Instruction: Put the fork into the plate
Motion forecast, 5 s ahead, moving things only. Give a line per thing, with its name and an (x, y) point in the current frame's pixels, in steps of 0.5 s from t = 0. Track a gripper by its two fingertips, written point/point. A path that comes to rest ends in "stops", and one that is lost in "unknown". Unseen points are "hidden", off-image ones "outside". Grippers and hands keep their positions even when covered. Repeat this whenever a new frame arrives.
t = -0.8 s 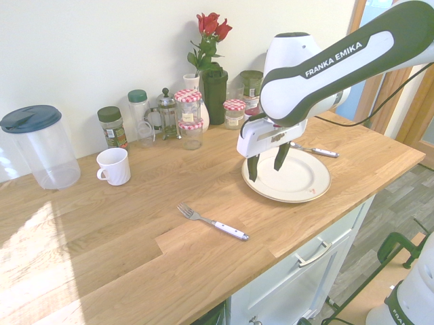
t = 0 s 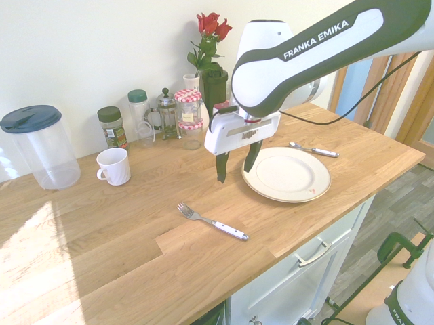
fork with white handle: (212, 222) (212, 222) (212, 222) (212, 222) (213, 222) (213, 223) (214, 223) (230, 198) (246, 173) (262, 150) (268, 158)
robot gripper: (222, 182)/(247, 171) (200, 219)/(225, 202) (218, 236)/(240, 215) (222, 245)/(242, 222) (226, 243)/(241, 226) (230, 241)/(241, 229) (235, 239)/(240, 233) (249, 214)/(255, 208) (263, 189)/(269, 184) (277, 166)/(283, 162) (284, 173)/(290, 169)

